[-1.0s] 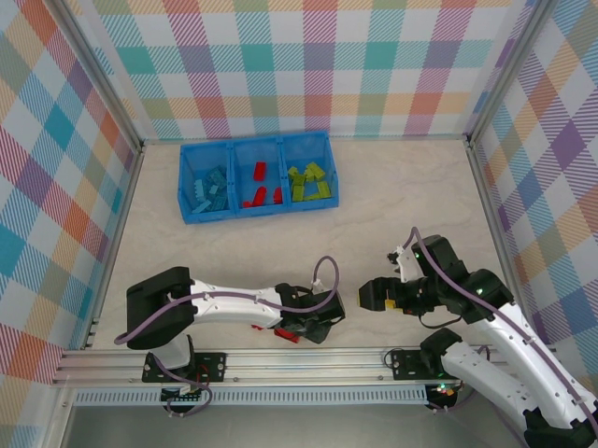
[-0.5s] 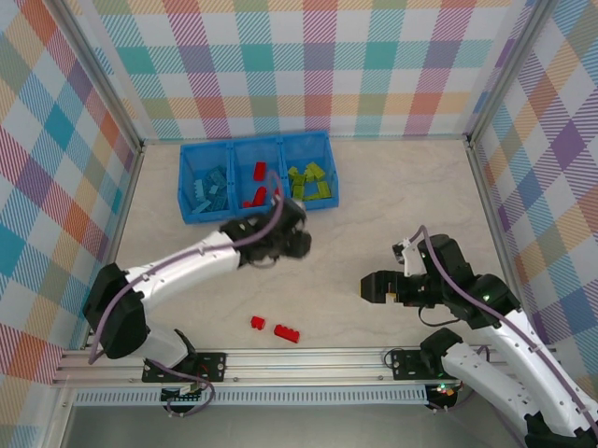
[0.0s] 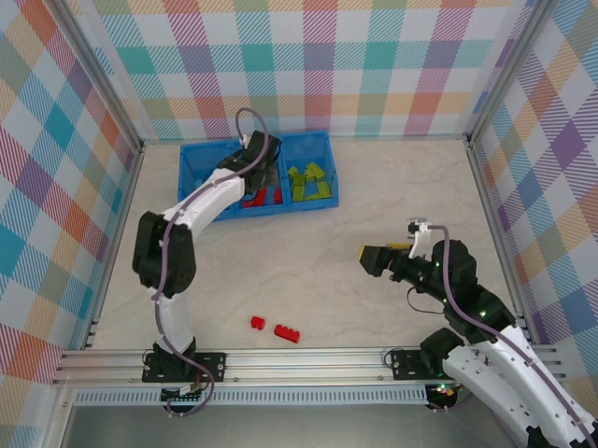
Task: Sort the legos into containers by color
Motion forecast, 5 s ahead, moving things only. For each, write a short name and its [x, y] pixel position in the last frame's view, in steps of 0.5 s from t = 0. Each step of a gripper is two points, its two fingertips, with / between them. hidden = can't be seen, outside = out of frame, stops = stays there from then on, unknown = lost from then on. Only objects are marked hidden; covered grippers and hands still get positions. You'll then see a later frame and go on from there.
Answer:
small red lego brick: [258, 323] [258, 323] [258, 323] [258, 323] hidden [261, 329] [267, 302] hidden hidden [272, 169] [272, 169]
robot's left gripper: [253, 174]/[266, 173] [246, 175]/[267, 170] [241, 243]/[264, 237] [244, 323]/[268, 308] [249, 333]/[270, 318] [253, 324]/[262, 318] [259, 309]/[266, 306] [247, 201]/[254, 199] [250, 173]/[265, 169] [267, 213]/[286, 211] [260, 316]/[293, 330]
robot's right gripper: [360, 247]/[384, 246] [362, 244]/[386, 242] [343, 260]/[366, 255] [334, 275]/[354, 270] [336, 275]/[356, 270] [337, 280]/[357, 276] [333, 289]/[353, 284] [339, 259]/[363, 255] [345, 259]/[371, 256] [343, 260]/[369, 258] [346, 268]/[371, 265]

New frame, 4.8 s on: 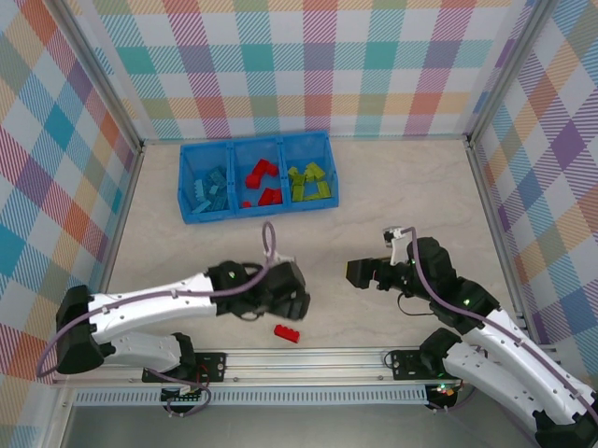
long red lego brick: [287, 333] hidden hidden hidden hidden hidden [262, 178] stops
robot's left gripper: [265, 291]/[299, 301] [271, 325]/[304, 338] [275, 328]/[297, 337] [265, 296]/[285, 299] [246, 197]/[266, 194] [256, 173]/[275, 168] [250, 175]/[274, 168] [188, 217]/[224, 211] [177, 241]/[212, 237] [191, 233]/[222, 231] [187, 223]/[219, 220]
robot's right gripper: [346, 265]/[372, 261] [346, 270]/[372, 267] [346, 271]/[371, 268] [337, 283]/[360, 278] [320, 277]/[342, 269] [339, 260]/[363, 252] [352, 246]/[382, 240] [407, 216]/[442, 222] [400, 214]/[431, 217] [395, 217]/[426, 217] [389, 212]/[420, 208]

